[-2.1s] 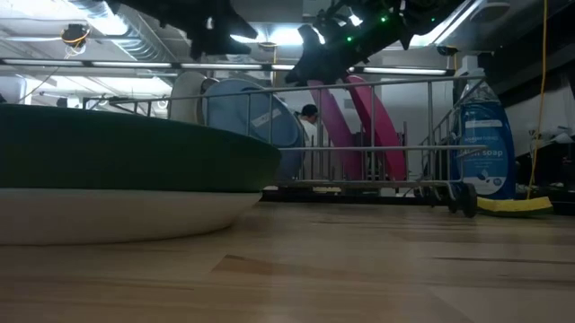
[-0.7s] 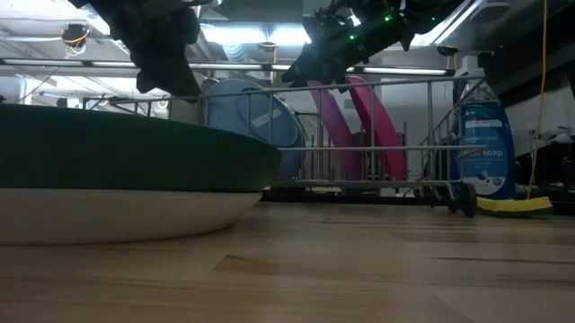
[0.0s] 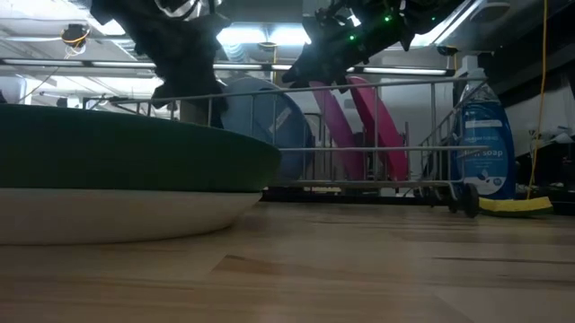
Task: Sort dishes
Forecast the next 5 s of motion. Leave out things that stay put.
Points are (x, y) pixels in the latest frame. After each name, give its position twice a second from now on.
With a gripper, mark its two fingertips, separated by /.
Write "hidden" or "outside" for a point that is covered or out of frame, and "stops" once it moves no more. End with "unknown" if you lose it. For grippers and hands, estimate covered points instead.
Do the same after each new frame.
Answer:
blue plate: (264, 129) (269, 128) (272, 128) (276, 128) stops
left gripper: (226, 131)/(219, 133) (243, 136)/(235, 136) (251, 105)/(243, 112) (258, 74)/(251, 87) (249, 41)/(244, 59) (243, 14)/(239, 36) outside outside outside outside outside
right gripper: (282, 80)/(289, 88) (287, 84)/(296, 93) (287, 85)/(296, 93) (287, 85)/(296, 93) (291, 71)/(300, 79) (295, 59)/(303, 68) outside outside outside outside outside

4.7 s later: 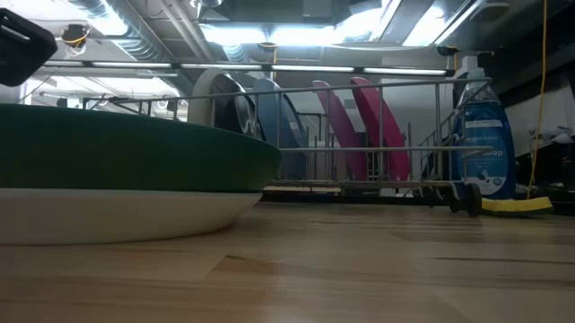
dark green plate: (94, 156) (96, 159) (97, 163) (99, 166) (99, 155) (133, 72) (211, 10) (280, 0) (307, 7) (329, 45) (329, 93)
left gripper: outside outside outside outside outside outside outside outside outside (321, 16)/(316, 24) (319, 46)/(314, 54)
right gripper: outside outside outside outside outside outside outside outside outside (381, 7)/(390, 12) (379, 21)/(389, 33)

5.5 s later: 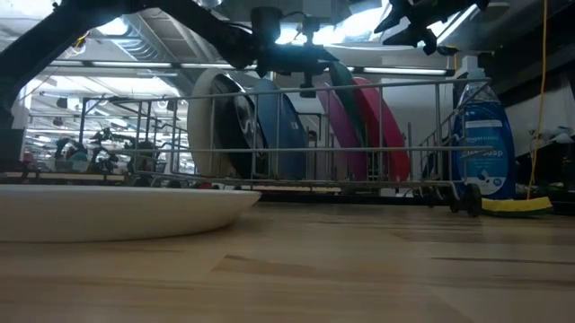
dark green plate: (346, 109) (343, 117) (341, 123) (341, 128) (341, 136) (341, 140) stops
left gripper: (340, 61)/(334, 68) (334, 74)/(328, 81) (330, 85)/(323, 92) (330, 84)/(321, 93) (327, 80)/(314, 95) (332, 84)/(314, 97) (323, 77)/(298, 97) (318, 48)/(264, 49) outside outside outside
right gripper: (374, 32)/(383, 43) (374, 35)/(383, 46) (375, 39)/(383, 49) (375, 42)/(385, 53) (375, 42)/(385, 53) (375, 42)/(385, 53) (376, 48)/(385, 59) (367, 26)/(369, 41) outside outside outside

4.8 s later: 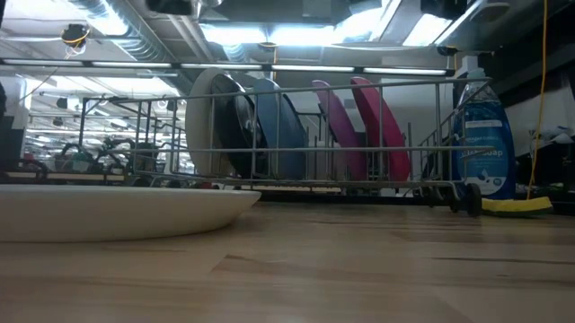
white plate: (90, 212) (90, 212) (90, 212) (90, 212) (130, 214) (192, 217) (205, 217) (226, 218) (217, 198) (178, 137) (153, 83)
left gripper: outside (43, 54)/(27, 18) (0, 153)/(0, 157) (0, 186)/(0, 192) (20, 202)/(3, 204) (53, 203)/(15, 195) (59, 203)/(18, 193) (82, 204)/(60, 198) (77, 195)/(59, 191) (49, 154)/(31, 162) outside
right gripper: outside outside outside outside outside (333, 112)/(377, 161) (367, 147)/(416, 193) (357, 191)/(404, 229) (307, 182)/(340, 226) (269, 141)/(285, 167) (238, 79)/(244, 93)

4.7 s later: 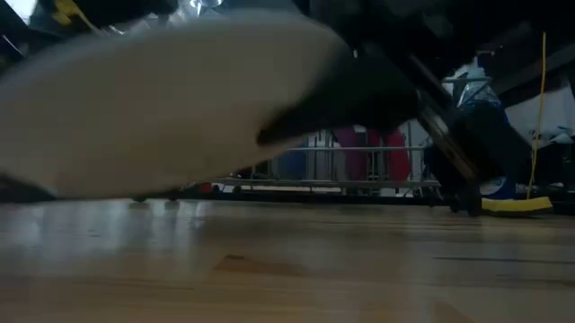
white plate: (160, 108) (146, 62) (137, 23) (132, 0) (131, 0) (135, 0) (141, 0) (147, 0) (159, 0) (159, 6) (147, 10)
right gripper: (252, 121)/(259, 140) (225, 42)/(231, 51) (211, 0)/(216, 4) outside (216, 0)/(220, 0) (216, 0)/(221, 0) (218, 0)/(222, 0) (220, 0)/(224, 0) (223, 0)/(228, 0) (225, 0)/(231, 0) outside

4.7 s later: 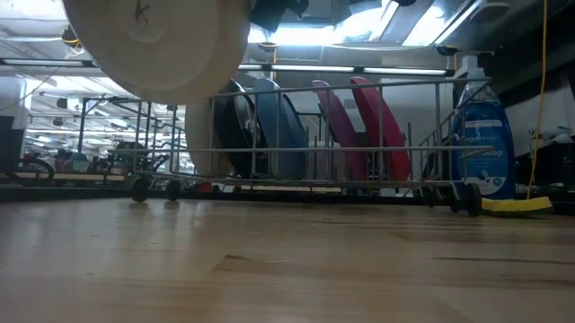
white plate: (156, 9) (142, 10) (128, 12) (207, 8) (285, 4) (364, 0) (376, 40) (372, 90) (373, 113) (374, 115) (374, 118)
left gripper: outside outside outside outside outside outside (367, 22)/(355, 32) (365, 54)/(351, 65) (362, 64)/(347, 74) (363, 65)/(349, 75) (366, 69)/(350, 79)
right gripper: (225, 0)/(232, 0) outside outside outside outside outside outside outside (423, 39)/(434, 40) (439, 86)/(449, 84) (431, 118)/(445, 116)

